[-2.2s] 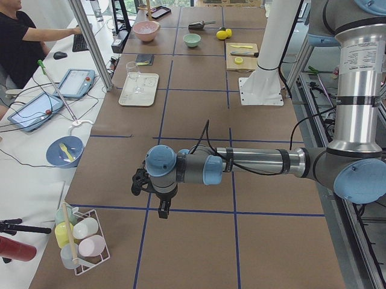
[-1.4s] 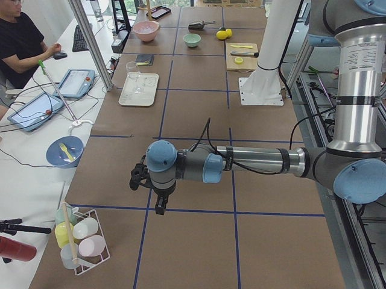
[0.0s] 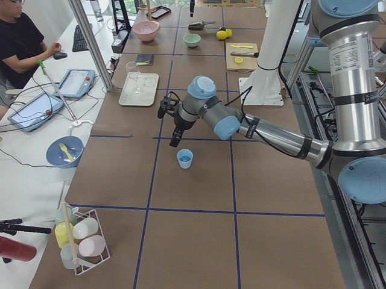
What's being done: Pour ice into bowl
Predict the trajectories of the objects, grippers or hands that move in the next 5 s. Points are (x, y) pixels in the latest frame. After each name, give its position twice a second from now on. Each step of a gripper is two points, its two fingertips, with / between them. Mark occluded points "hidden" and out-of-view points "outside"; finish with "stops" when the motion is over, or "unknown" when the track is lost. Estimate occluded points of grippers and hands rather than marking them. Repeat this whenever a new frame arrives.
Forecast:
green bowl: (192, 40) (192, 40) (192, 40) (192, 40) (192, 40) (187, 45) (187, 61) (188, 78) (188, 88) (188, 99) (189, 107)
robot's left gripper: (171, 147)/(177, 130) (174, 143)/(180, 127) (176, 144)/(181, 128) (176, 144)/(182, 128) (182, 140)/(185, 125) (195, 139)/(196, 124) (200, 145)/(201, 130) (199, 156)/(200, 141) (197, 162)/(199, 147) (193, 165)/(194, 150) (190, 164)/(191, 150)
robot's right gripper: (191, 15)/(192, 12) (190, 28)/(191, 24) (191, 38)/(192, 34) (192, 40)/(193, 37) (192, 38)/(192, 38) (189, 41)/(189, 40) (187, 59)/(188, 59) (192, 81)/(192, 81) (189, 98)/(189, 97) (192, 101)/(193, 100) (189, 102)/(193, 96)

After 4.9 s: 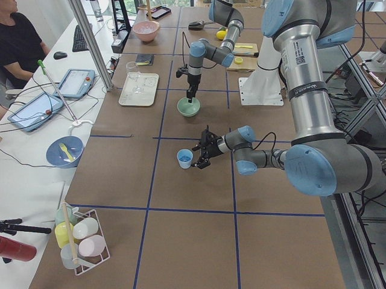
light blue cup: (185, 159) (185, 159) (185, 159) (185, 159) (185, 159) (184, 159) (184, 154) (184, 142) (181, 129) (179, 119) (181, 115)
robot's left gripper: (191, 165)/(192, 150) (188, 165)/(189, 151) (186, 166)/(187, 152) (184, 166)/(185, 153) (184, 168)/(185, 154) (184, 168)/(185, 156) (183, 163)/(184, 153) (182, 149)/(184, 139) (179, 137)/(181, 128) (175, 126)/(177, 117) (176, 120)/(178, 114)
robot's right gripper: (190, 102)/(193, 98) (187, 100)/(192, 93) (183, 94)/(188, 87) (177, 86)/(182, 78) (175, 79)/(179, 72) (175, 77)/(179, 69) (176, 76)/(180, 68) (178, 73)/(181, 66) (180, 71)/(183, 64) (183, 67)/(186, 61) (184, 64)/(187, 58)

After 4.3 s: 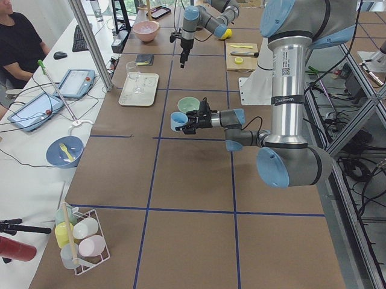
light blue cup: (179, 121) (180, 117) (181, 113) (182, 109) (181, 105) (182, 102) (182, 102) (183, 102) (183, 102) (183, 100) (183, 95)
robot's left gripper: (176, 129)/(178, 121) (175, 121)/(177, 114) (178, 117)/(180, 113) (179, 113)/(182, 114) (179, 103)/(180, 109) (179, 100)/(180, 108) (180, 98)/(180, 108) (180, 97)/(180, 108) (180, 96)/(180, 108) (180, 95)/(180, 106) (180, 88)/(180, 100)
robot's right gripper: (182, 68)/(185, 62) (183, 65)/(186, 59) (185, 64)/(188, 58) stops

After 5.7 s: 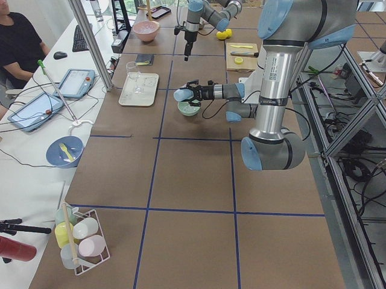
light blue cup: (183, 95) (182, 105) (181, 116) (182, 126) (183, 136) (185, 145) (184, 151) (183, 155) (183, 157) stops
robot's left gripper: (179, 89)/(181, 100) (178, 96)/(181, 107) (176, 108)/(181, 118) (177, 123)/(182, 132) (178, 139)/(184, 144) (180, 152)/(186, 150) (182, 158)/(187, 151) (180, 164)/(184, 154) stops

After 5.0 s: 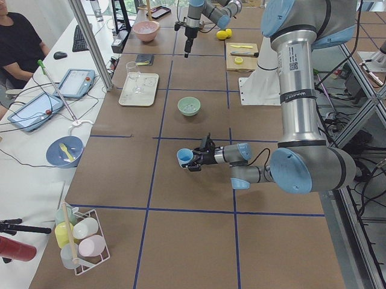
robot's left gripper: (182, 165)/(185, 155) (183, 168)/(187, 155) (184, 167)/(188, 154) (184, 165)/(189, 152) (184, 165)/(189, 152) (183, 164)/(188, 151) (183, 162)/(188, 149) (181, 160)/(186, 146) (173, 150)/(179, 138) (164, 151)/(173, 142) (153, 159)/(168, 153)
robot's right gripper: (186, 58)/(188, 53) (186, 58)/(188, 53) (186, 58)/(188, 53) (186, 58)/(188, 53) (186, 58)/(188, 53) (186, 58)/(188, 53) (186, 58)/(189, 53) (187, 58)/(189, 54) (191, 64)/(194, 59) (196, 74)/(198, 68) (193, 83)/(196, 77)

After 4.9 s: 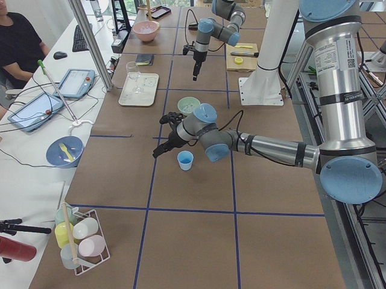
green bowl: (189, 107) (189, 107) (189, 107) (189, 107) (189, 106) (188, 97) (188, 83) (189, 62) (190, 44) (193, 40) (195, 38)
robot's left gripper: (154, 156)/(168, 150) (153, 169)/(169, 164) (153, 174)/(169, 169) (157, 179)/(173, 170) (159, 181)/(173, 169) (160, 181)/(173, 169) (159, 178)/(171, 165) (159, 178)/(169, 163) (159, 186)/(169, 169) stops
robot's right gripper: (195, 80)/(197, 74) (189, 92)/(192, 85) (188, 101)/(191, 93) (191, 106)/(194, 98) (192, 104)/(193, 102) (192, 100)/(192, 100) (190, 80)/(190, 79) (189, 57)/(189, 57) (189, 42)/(189, 42) (194, 37)/(194, 37) (195, 35)/(195, 35)

